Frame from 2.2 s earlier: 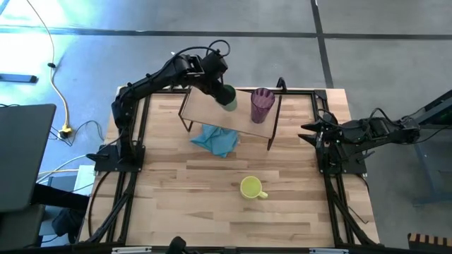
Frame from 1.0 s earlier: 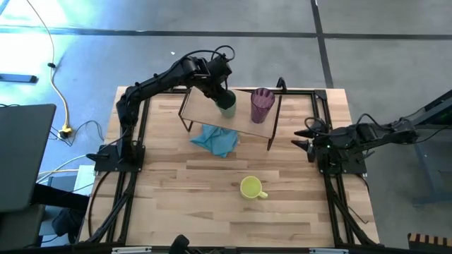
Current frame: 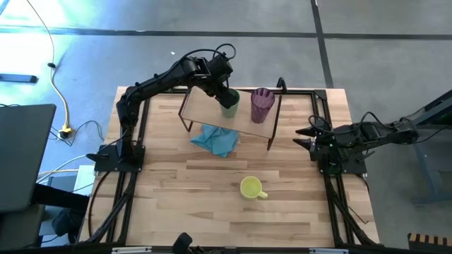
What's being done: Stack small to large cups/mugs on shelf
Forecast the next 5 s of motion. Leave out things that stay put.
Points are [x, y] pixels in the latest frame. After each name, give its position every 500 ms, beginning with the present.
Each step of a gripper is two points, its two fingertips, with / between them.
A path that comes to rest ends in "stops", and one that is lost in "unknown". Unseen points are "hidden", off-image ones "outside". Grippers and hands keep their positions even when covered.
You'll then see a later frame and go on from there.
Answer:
yellow mug: [252, 188] [252, 188] [252, 188] [252, 188] [252, 188] [252, 188] [252, 188] [251, 188] [249, 189] [238, 192] [232, 193]
robot's left gripper: [222, 93]/[225, 95] [224, 87]/[227, 89] [210, 84]/[213, 87] [205, 98]/[207, 101] [208, 141]/[209, 145] [215, 175]/[216, 180] [222, 186]/[223, 191] [222, 188]/[224, 191] [220, 186]/[223, 189] [217, 188]/[220, 191] [210, 202]/[212, 205]
robot's right gripper: [292, 140]/[295, 133] [293, 140]/[295, 133] [293, 146]/[294, 139] [294, 153]/[295, 146] [295, 160]/[295, 154] [288, 171]/[288, 164] [281, 179]/[281, 172] [270, 188]/[271, 180] [258, 194]/[259, 187] [246, 204]/[246, 195] [249, 206]/[248, 197]

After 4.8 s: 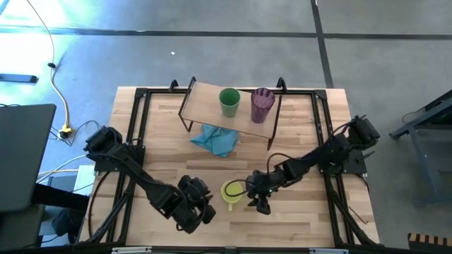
yellow mug: [232, 193] [232, 193] [232, 193] [233, 178] [234, 174] [234, 174] [234, 174] [234, 174] [230, 174] [214, 157] [193, 129]
robot's left gripper: [212, 193]/[214, 196] [215, 215]/[217, 218] [221, 220]/[223, 222] [236, 210]/[240, 213] [228, 202]/[237, 207] [230, 189]/[240, 194] [231, 187]/[238, 190] [233, 186]/[236, 187] [232, 186]/[233, 186] [212, 174]/[214, 175] [188, 141]/[190, 143]
robot's right gripper: [248, 206]/[247, 197] [247, 204]/[246, 195] [253, 186]/[253, 177] [266, 179]/[265, 169] [270, 180]/[268, 170] [270, 179]/[268, 169] [270, 179]/[268, 169] [270, 179]/[268, 169] [270, 179]/[268, 169] [270, 180]/[268, 170] [261, 174]/[260, 164]

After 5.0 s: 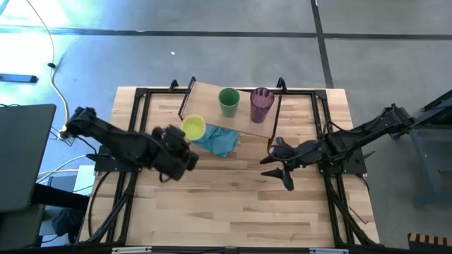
yellow mug: [193, 129] [197, 99] [200, 98] stops
robot's left gripper: [188, 141]/[190, 143] [192, 112]/[193, 113] [194, 98]/[195, 99] [199, 103]/[200, 104] [201, 108]/[202, 109] [200, 108]/[201, 108] [198, 109]/[200, 110] [198, 109]/[200, 110] [197, 108]/[202, 111] [194, 107]/[197, 108] [195, 105]/[198, 107]

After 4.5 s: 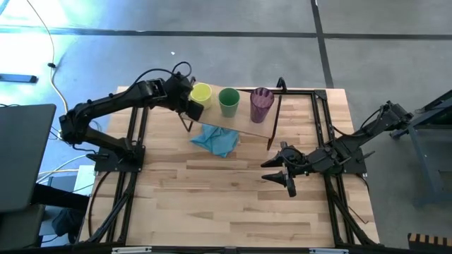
robot's left gripper: [194, 107]/[197, 108] [195, 105]/[198, 107] [178, 99]/[182, 101] [136, 92]/[137, 97] [115, 107]/[115, 114] [139, 107]/[140, 112] [159, 107]/[157, 110] [174, 111]/[173, 112] [184, 111]/[183, 115] [183, 115]/[183, 119] [179, 121]/[179, 125]
robot's right gripper: [262, 177]/[261, 167] [261, 175]/[261, 165] [262, 175]/[260, 165] [282, 151]/[280, 137] [292, 134]/[294, 121] [301, 129]/[303, 117] [300, 129]/[302, 120] [299, 134]/[301, 124] [302, 149]/[299, 139] [297, 155]/[292, 145] [296, 150]/[292, 141]

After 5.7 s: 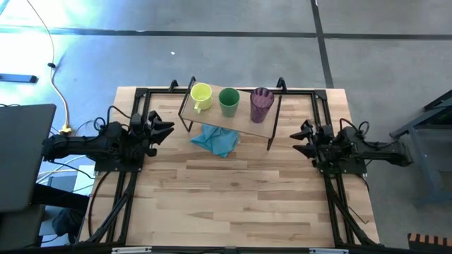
robot's left gripper: [175, 124]/[174, 128] [174, 124]/[174, 128] [166, 119]/[166, 124] [163, 121]/[162, 126] [168, 125]/[168, 130] [171, 128]/[171, 132] [171, 126]/[170, 130] [171, 126]/[171, 130] [177, 133]/[177, 137] [179, 139]/[178, 143] [179, 140]/[178, 143]

